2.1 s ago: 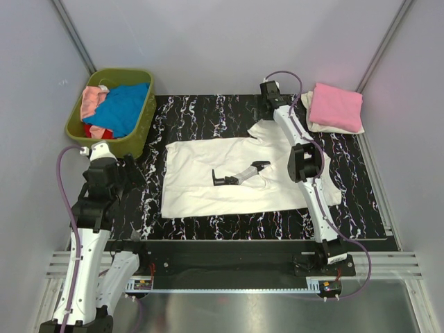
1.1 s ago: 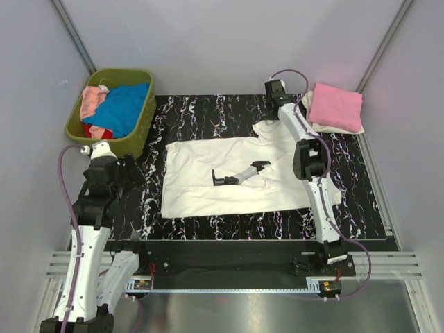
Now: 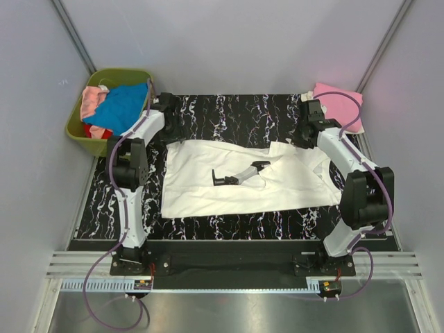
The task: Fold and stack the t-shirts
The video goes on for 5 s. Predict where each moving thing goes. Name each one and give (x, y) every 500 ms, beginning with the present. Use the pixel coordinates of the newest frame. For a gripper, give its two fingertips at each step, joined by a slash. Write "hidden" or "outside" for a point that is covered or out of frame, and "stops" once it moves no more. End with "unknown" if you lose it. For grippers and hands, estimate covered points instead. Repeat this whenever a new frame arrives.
robot's left gripper: (163, 145)/(180, 142) (170, 145)/(178, 143) (174, 140)/(174, 140) (165, 138)/(165, 138) (167, 149)/(167, 149) (176, 125)/(176, 125) (173, 139)/(173, 139) (170, 147)/(170, 147) (164, 159)/(171, 160) (154, 149)/(178, 149) (170, 154)/(192, 155)
robot's right gripper: (296, 145)/(296, 145) (293, 145)/(293, 145) (295, 134)/(295, 134) (301, 145)/(301, 145) (313, 156)/(313, 156) (322, 134)/(322, 134) (317, 140)/(317, 140) (317, 159)/(317, 159) (324, 175)/(324, 175) (315, 176)/(325, 188) (312, 175)/(321, 185)

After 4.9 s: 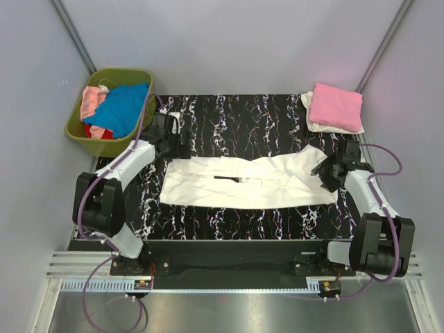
white t-shirt with robot print: (252, 180) (252, 180) (252, 180) (251, 180) (251, 180) (246, 176) (230, 169) stops
robot's left gripper: (167, 155)/(189, 155) (171, 160)/(192, 160) (176, 161)/(186, 161) (177, 156)/(180, 156) (157, 161)/(180, 162) (188, 167)/(208, 168) (190, 197)/(211, 194) (194, 191)/(215, 190) (196, 179)/(221, 182) (179, 199)/(203, 199) (199, 206)/(220, 204)
robot's right gripper: (312, 174)/(321, 185) (311, 177)/(320, 186) (311, 178)/(319, 187) (311, 178)/(319, 187) (311, 183)/(319, 192) (298, 174)/(306, 182) (258, 120)/(266, 127) (240, 101)/(249, 112) (251, 96)/(265, 106) (232, 134)/(250, 139) (229, 135)/(247, 137)

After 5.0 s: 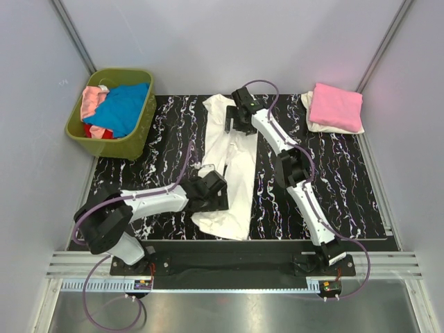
white t-shirt with robot print: (228, 167) (237, 166) (237, 164) (237, 164) (237, 164) (237, 164) (237, 164) (237, 164) (237, 165) (236, 166) (233, 151)
robot's left gripper: (206, 209)/(226, 207) (202, 226)/(224, 223) (192, 219)/(217, 216) (194, 223)/(215, 218) (205, 226)/(219, 222) (213, 225)/(224, 221) (215, 228)/(224, 224) (214, 229)/(223, 225) (220, 230)/(220, 230) (212, 230)/(212, 230) (205, 198)/(205, 198)
robot's right gripper: (229, 133)/(246, 135) (234, 121)/(251, 124) (238, 109)/(258, 113) (268, 202)/(284, 210) (266, 215)/(275, 222) (265, 224)/(271, 228) (266, 221)/(278, 228) (267, 226)/(271, 227) (269, 226)/(269, 226) (270, 226)/(270, 226) (263, 191)/(263, 191)

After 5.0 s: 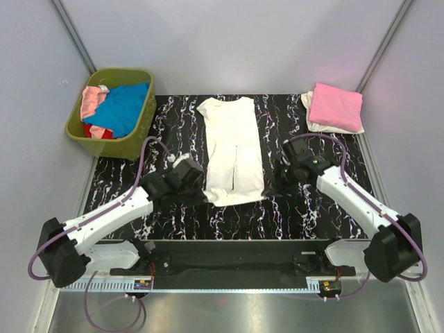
white t-shirt with robot print: (233, 151) (233, 143) (233, 140) (233, 140) (233, 140) (233, 140) (233, 140) (233, 140) (233, 142) (233, 160) (235, 175)
robot's left gripper: (206, 200)/(206, 200) (206, 163)/(206, 162) (208, 148)/(208, 148) (206, 144)/(210, 144) (186, 140)/(203, 134) (193, 187)/(208, 181) (199, 186)/(213, 179) (208, 184)/(213, 181) (210, 183)/(211, 183) (213, 195)/(213, 195) (205, 195)/(205, 195)
robot's right gripper: (264, 194)/(264, 194) (262, 153)/(262, 153) (260, 139)/(260, 139) (254, 138)/(260, 141) (263, 136)/(278, 146) (264, 172)/(277, 180) (258, 176)/(266, 180) (262, 180)/(262, 180) (263, 181)/(263, 181) (265, 189)/(265, 189) (270, 186)/(270, 186)

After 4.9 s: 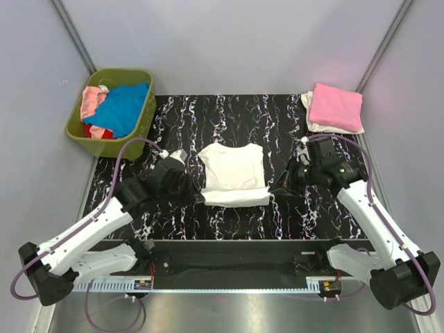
white t-shirt with robot print: (234, 175) (235, 174) (237, 170) (237, 164) (237, 163) (237, 163) (234, 162) (232, 162) (228, 162) (219, 163) (215, 163)
robot's left gripper: (203, 198)/(204, 198) (205, 180)/(205, 180) (207, 159)/(208, 159) (206, 141)/(212, 139) (190, 141)/(202, 136) (215, 140)/(223, 138) (207, 149)/(216, 146) (208, 140)/(219, 139) (205, 170)/(213, 169) (195, 167)/(201, 167) (181, 162)/(195, 163)
robot's right gripper: (270, 190)/(270, 190) (270, 171)/(270, 171) (268, 152)/(268, 152) (256, 132)/(266, 139) (264, 138)/(274, 148) (262, 149)/(271, 159) (262, 145)/(271, 154) (262, 154)/(271, 163) (262, 158)/(271, 166) (236, 178)/(247, 183) (253, 152)/(265, 161)

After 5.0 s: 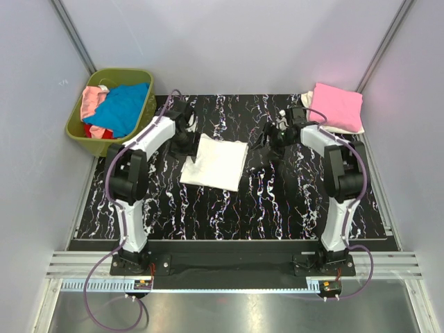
white t-shirt with robot print: (214, 163) (214, 163) (213, 163) (257, 141) (292, 120) (317, 107) (330, 96) (334, 92) (338, 91) (337, 103) (338, 103)
robot's left gripper: (180, 159)/(194, 161) (170, 160)/(187, 161) (158, 186)/(176, 184) stops
robot's right gripper: (251, 150)/(262, 159) (242, 147)/(250, 154) (241, 156)/(241, 156) (277, 123)/(277, 123) (307, 101)/(307, 101) (332, 87)/(332, 87) (347, 74)/(347, 74) (352, 71)/(352, 71) (359, 71)/(359, 71) (345, 100)/(358, 109) (355, 90)/(371, 102)

